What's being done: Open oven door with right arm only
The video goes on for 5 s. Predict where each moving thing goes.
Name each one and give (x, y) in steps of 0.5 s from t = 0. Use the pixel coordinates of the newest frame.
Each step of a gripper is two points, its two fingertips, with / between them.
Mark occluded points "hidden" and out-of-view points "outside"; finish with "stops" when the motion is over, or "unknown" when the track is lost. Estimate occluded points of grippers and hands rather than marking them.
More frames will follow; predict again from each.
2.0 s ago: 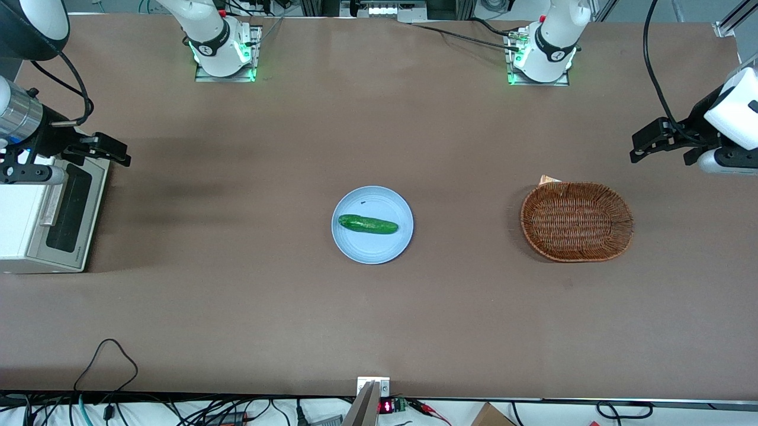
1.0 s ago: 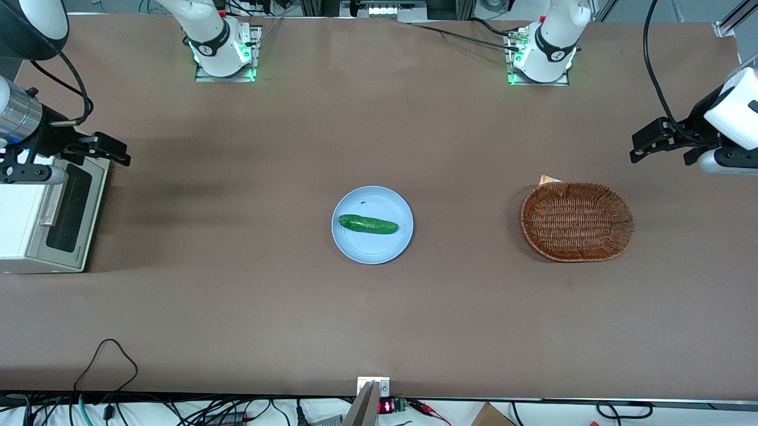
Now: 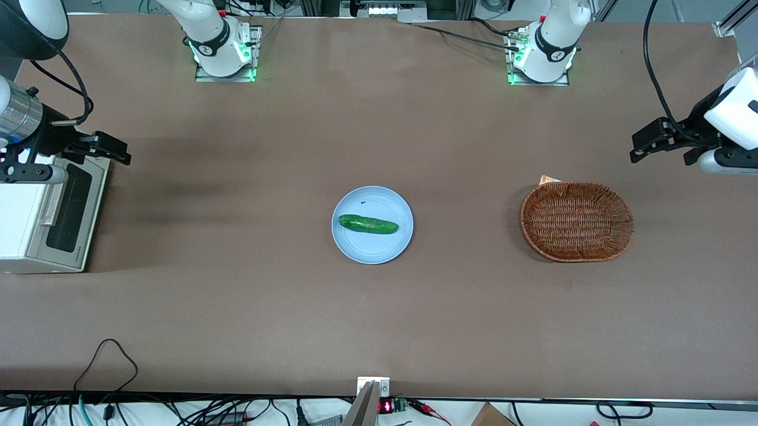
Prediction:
gripper: (85, 160)/(127, 161) (86, 157)/(129, 156) (92, 157)/(127, 157) (112, 156)/(114, 156) (107, 146)/(107, 146) (84, 145)/(85, 145) (52, 159)/(53, 159) (57, 183)/(57, 183) (49, 189)/(49, 190) stops

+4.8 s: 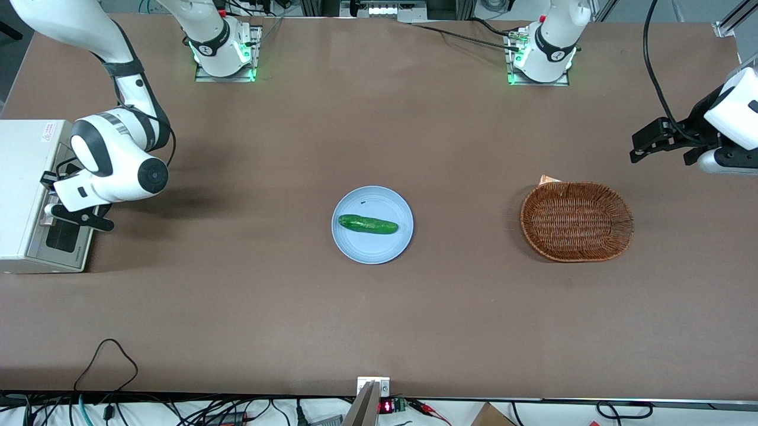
toaster oven door: (68, 209) (68, 209) (70, 210) (76, 210) (83, 211) (94, 212) (104, 215) (108, 216) (113, 217) stops
gripper: (53, 192)/(54, 192) (53, 193)/(54, 193) (55, 194)/(55, 194) (59, 195)/(59, 195) (88, 199)/(89, 200) (117, 206)/(118, 206) (130, 209)/(130, 209) (140, 213)/(140, 213) (146, 214)/(146, 215) stops

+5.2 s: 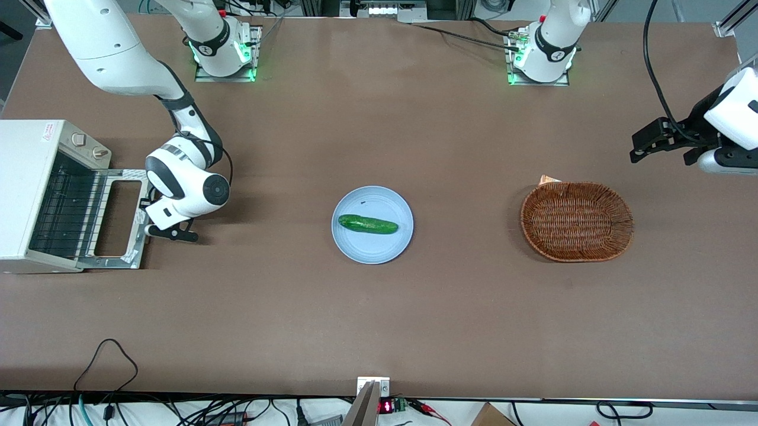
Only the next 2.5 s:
gripper: (152, 214)/(152, 214) (167, 208)/(168, 209) (157, 188)/(170, 190) (138, 171)/(177, 178) (108, 162)/(146, 171) (109, 159)/(149, 165)

